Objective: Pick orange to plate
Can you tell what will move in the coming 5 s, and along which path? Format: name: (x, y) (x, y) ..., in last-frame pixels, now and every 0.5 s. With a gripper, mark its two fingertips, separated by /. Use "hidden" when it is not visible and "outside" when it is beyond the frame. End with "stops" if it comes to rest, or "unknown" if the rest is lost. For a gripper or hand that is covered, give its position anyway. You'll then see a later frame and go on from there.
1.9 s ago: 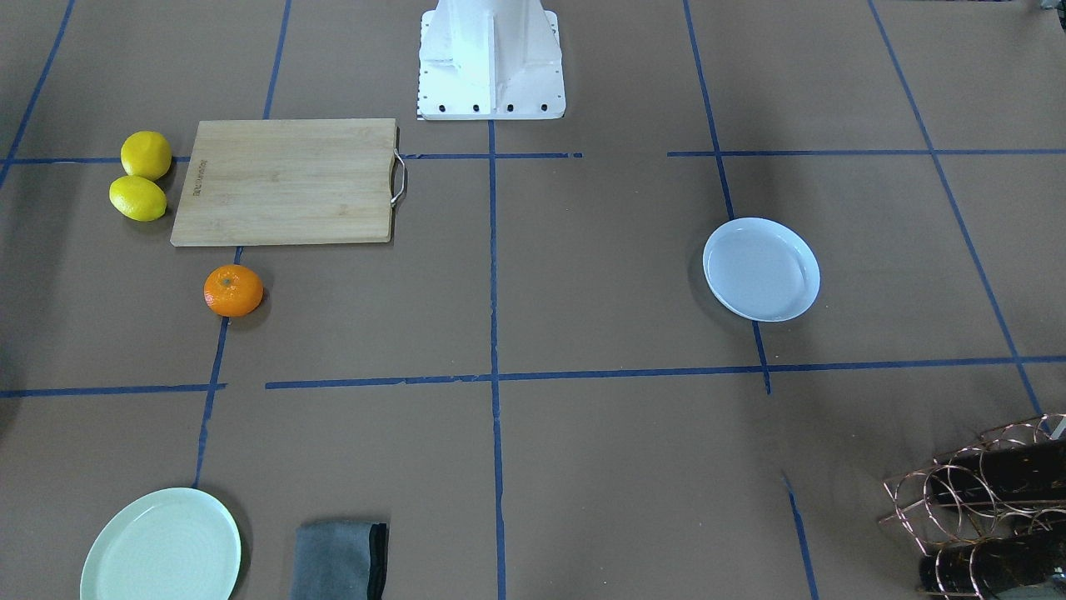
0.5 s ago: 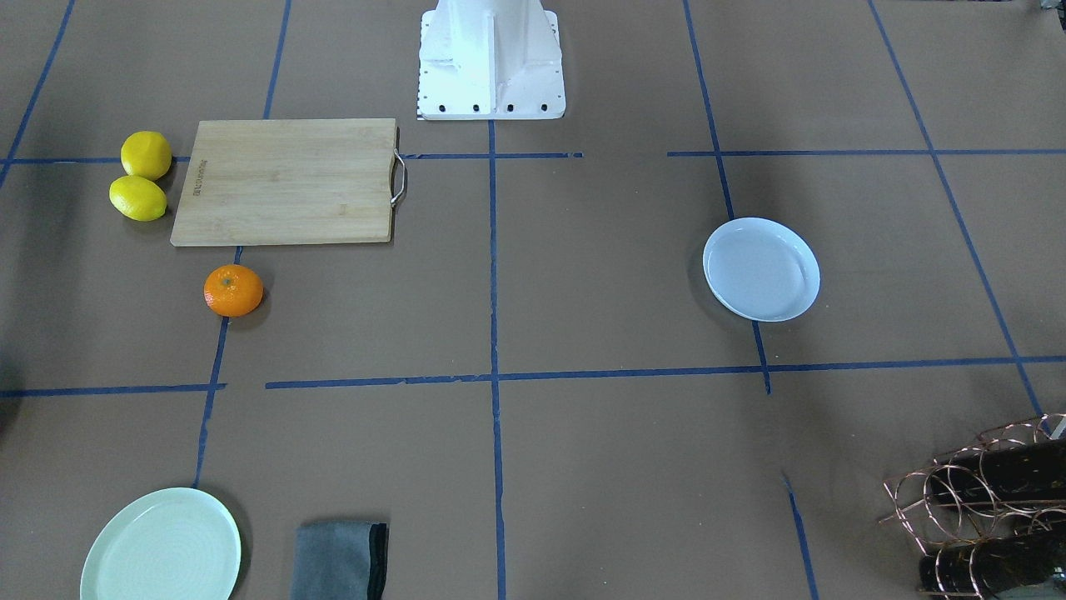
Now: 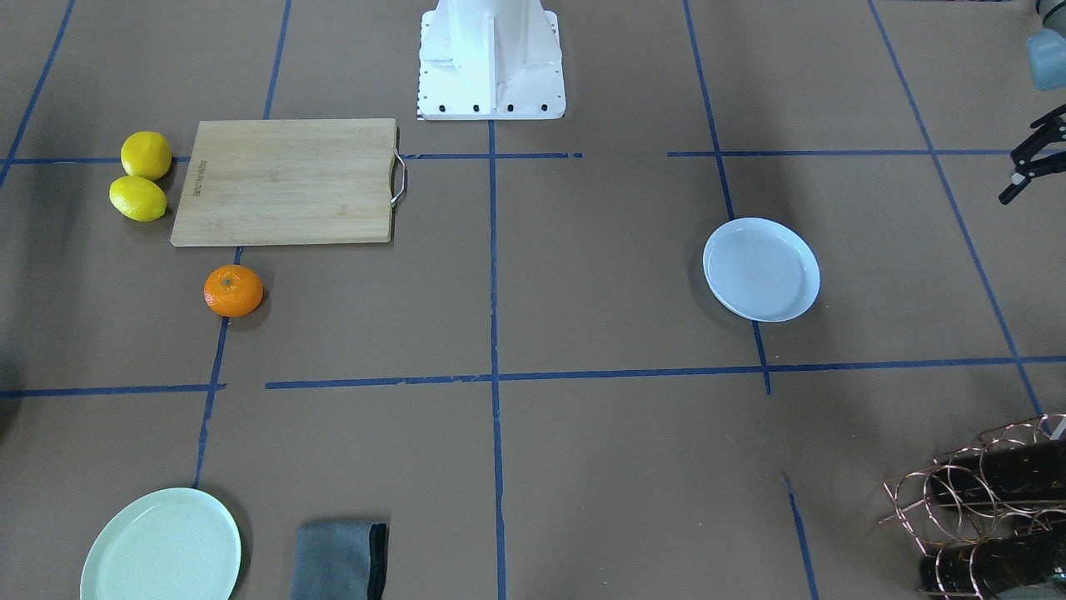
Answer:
pale blue plate: (761, 268) (761, 268) (761, 268) (749, 274) (706, 294) (663, 313) (605, 310) (544, 301) (490, 293) stops
robot's left gripper: outside/(1001, 206) (924, 262)/(879, 249) (841, 270)/(814, 266) (823, 279)/(801, 276) (800, 281)/(800, 281) (731, 312)/(731, 312) (603, 318)/(602, 318) (547, 291)/(546, 291) (549, 292)/(546, 292) (588, 289)/(540, 279) (726, 301)/(663, 281)

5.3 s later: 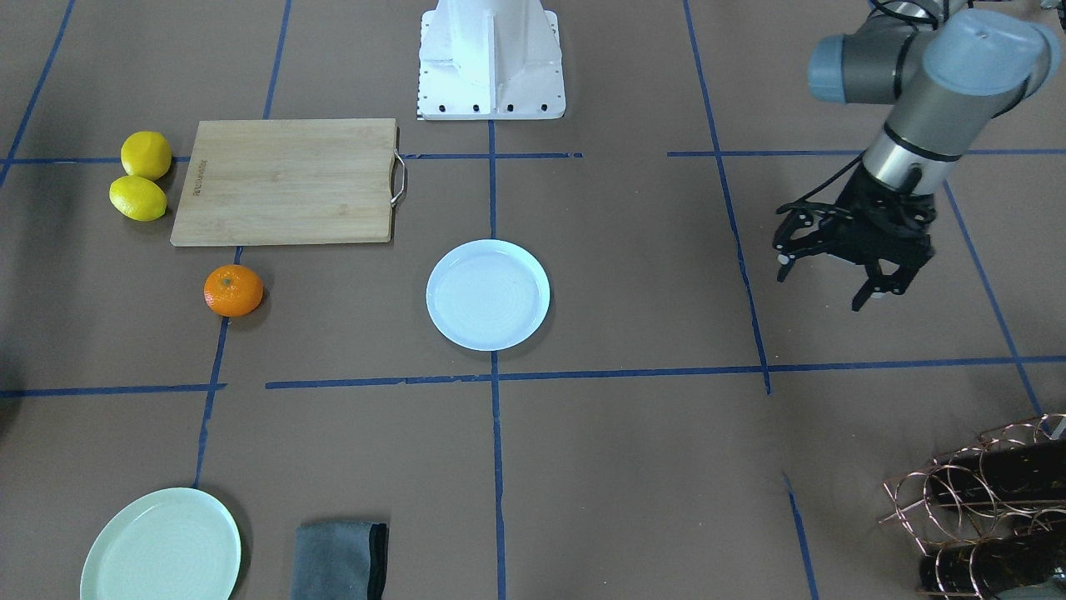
orange: (233, 290) (233, 290) (233, 290) (233, 290) (233, 290) (233, 290) (233, 290) (239, 289) (271, 285) (302, 280) (340, 278)
robot's left gripper: (848, 306)/(780, 279) (1033, 269)/(961, 243) outside/(1051, 202) outside outside stops
robot's right gripper: outside outside outside outside (156, 291)/(83, 314) (252, 286)/(188, 305) (254, 286)/(191, 301) (260, 284)/(199, 298) (264, 285)/(204, 299) (272, 284)/(222, 296) (385, 271)/(332, 280)

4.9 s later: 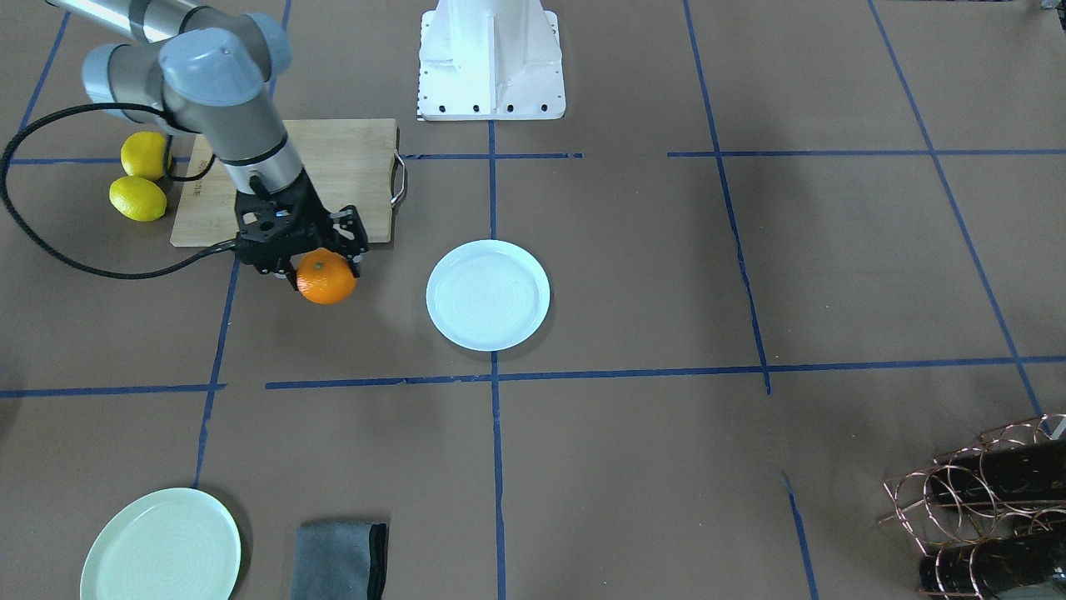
orange: (327, 277) (390, 282) (454, 288) (483, 289) stops
robot's right gripper: (351, 276)/(300, 287) (479, 273)/(428, 277) (507, 294)/(459, 296) (514, 291)/(458, 294) (487, 304)/(424, 310) (300, 347)/(228, 368) (26, 343)/outside outside outside outside outside

